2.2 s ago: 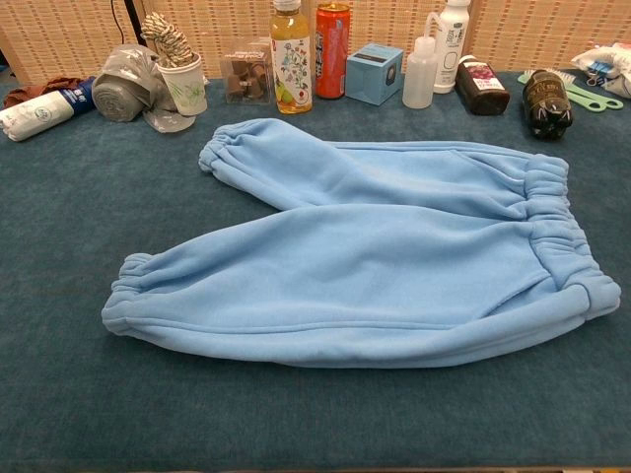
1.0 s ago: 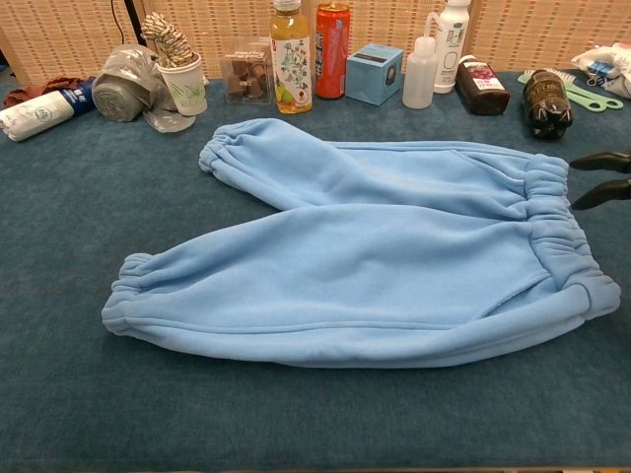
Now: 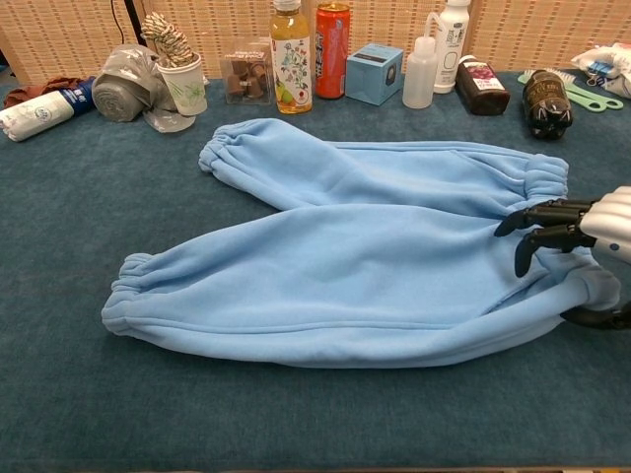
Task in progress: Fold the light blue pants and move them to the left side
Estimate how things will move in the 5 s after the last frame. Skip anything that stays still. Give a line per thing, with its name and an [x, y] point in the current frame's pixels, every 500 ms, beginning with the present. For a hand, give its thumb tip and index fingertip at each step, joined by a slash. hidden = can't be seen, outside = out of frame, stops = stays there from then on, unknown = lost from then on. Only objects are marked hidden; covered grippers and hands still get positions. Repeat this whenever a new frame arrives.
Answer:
light blue pants: [376, 250] [372, 246] [369, 242] [366, 239] [366, 236] [370, 233] [373, 227] [374, 218] [372, 211] [383, 192] [408, 168]
left robot hand: outside outside outside [68, 360]/[152, 213] [114, 352]/[190, 218] [153, 328]/[213, 236] [172, 290]/[207, 257] [166, 255]/[177, 246] [162, 229]/[171, 216] [176, 188]/[185, 172] [211, 145]/[222, 126]
right robot hand: [561, 313]/[520, 276] [549, 276]/[523, 267] [547, 256]/[517, 251] [549, 244]/[514, 237] [549, 236]/[513, 227] [548, 228]/[513, 216] [549, 223]/[513, 210] [551, 219]/[517, 203] [553, 205]/[523, 187] [549, 165]/[528, 147] [538, 126]/[528, 108]

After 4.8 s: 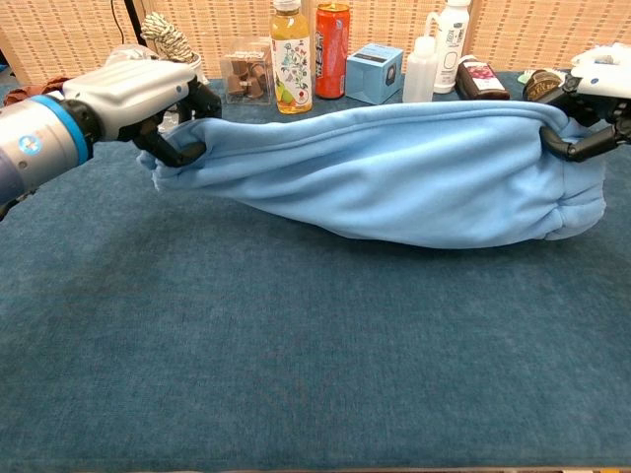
light blue pants: [406, 170] [410, 165] [413, 160] [404, 163] [394, 173] stops
left robot hand: [204, 147]/[215, 128] [226, 141]/[237, 122] [244, 127]/[256, 104] [239, 118]/[270, 48] [215, 113]/[245, 31] [172, 116]/[204, 6] [132, 165]/[173, 46] outside outside outside outside
right robot hand: [542, 129]/[530, 111] [530, 119]/[524, 102] [529, 111]/[525, 94] [533, 125]/[519, 80] [551, 146]/[522, 55] [595, 128]/[559, 22] [627, 172]/[586, 67] [629, 210]/[562, 115] [593, 230]/[512, 130] [542, 240]/[460, 149] [547, 238]/[488, 181]

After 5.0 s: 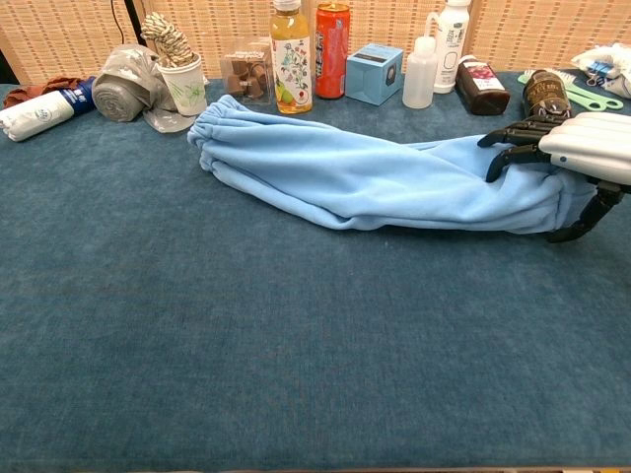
light blue pants: [393, 173] [396, 174] [417, 177] [459, 194] [436, 200] [387, 192] [370, 168] [350, 172] [348, 165] stops
right robot hand: [547, 238]/[488, 181] [532, 214]/[498, 187] [560, 214]/[528, 184] [623, 220]/[587, 188] [564, 195]/[503, 162] [443, 159]/[404, 128] [386, 120]/[348, 84] [350, 134]/[297, 99] [339, 130]/[254, 37] [469, 113]/[425, 28] [629, 148]/[590, 70]

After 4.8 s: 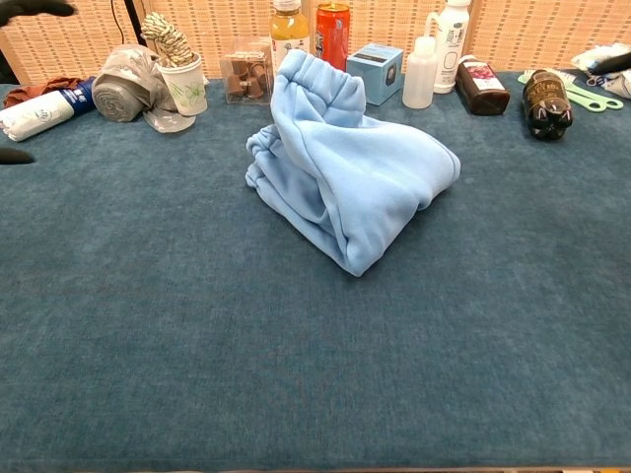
light blue pants: [348, 165] [348, 165] [348, 165] [349, 169] [351, 172] [357, 171] [356, 170] [343, 164] [296, 143] [181, 108] [87, 104]
left robot hand: [34, 159]/[75, 12] [179, 140]/[255, 19] [242, 172]/[320, 76] [250, 193]/[323, 99] [263, 210]/[330, 119] [281, 208]/[346, 118] [291, 184]/[347, 120] [275, 161]/[321, 112] [228, 128]/[265, 86] [116, 83]/[148, 40] [35, 63]/[65, 20]

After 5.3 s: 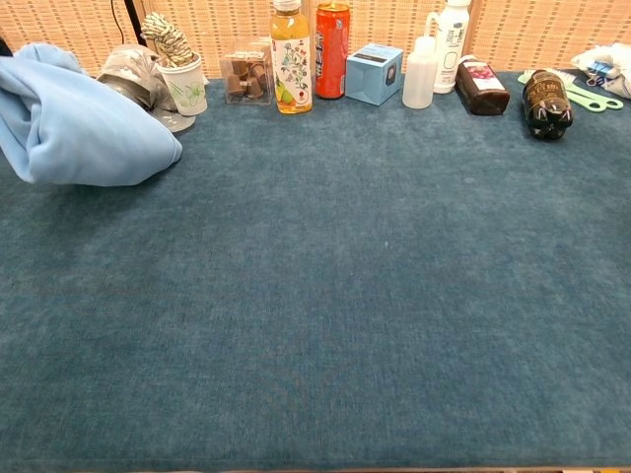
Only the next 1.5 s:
light blue pants: [67, 120] [62, 160] [59, 176] [59, 179]
robot's left hand: outside [4, 155] outside unknown

